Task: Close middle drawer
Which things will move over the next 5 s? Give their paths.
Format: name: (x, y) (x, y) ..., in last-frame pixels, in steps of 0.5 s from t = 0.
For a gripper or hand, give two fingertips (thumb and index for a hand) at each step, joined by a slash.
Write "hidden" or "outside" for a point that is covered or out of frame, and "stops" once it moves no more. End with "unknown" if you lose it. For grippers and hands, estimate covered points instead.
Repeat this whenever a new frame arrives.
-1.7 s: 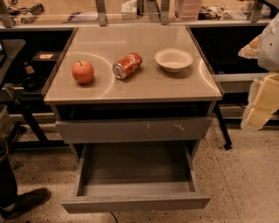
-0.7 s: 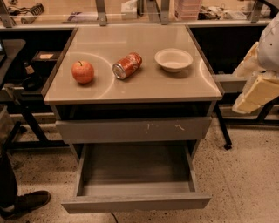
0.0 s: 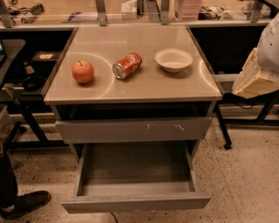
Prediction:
robot gripper: (233, 89)/(235, 93) (238, 99)/(240, 103) (239, 120)/(241, 125) (237, 148)/(240, 154) (236, 176)/(238, 182) (227, 190)/(230, 196) (218, 205)/(221, 210) (213, 211)/(216, 215) (211, 213)/(213, 218) (206, 221)/(209, 221) (202, 221)/(206, 221)

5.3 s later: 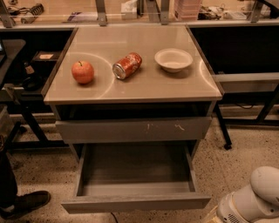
gray wooden drawer: (136, 176) (136, 176) (136, 176) (136, 174) (136, 173) (136, 167) (136, 162) (135, 156) (135, 149) stops
robot gripper: (201, 221)/(204, 221) (195, 219)/(197, 221) (190, 214)/(193, 218) (187, 208)/(190, 211) (184, 202)/(186, 205) (182, 192)/(184, 195) (178, 182)/(180, 185) (171, 172)/(174, 175) (166, 164)/(168, 166) (165, 163)/(167, 166) (163, 161)/(166, 164)
human hand: outside outside outside outside (1, 147)/(3, 143) (2, 135)/(6, 129) (5, 123)/(12, 115) (2, 111)/(8, 103) outside outside outside

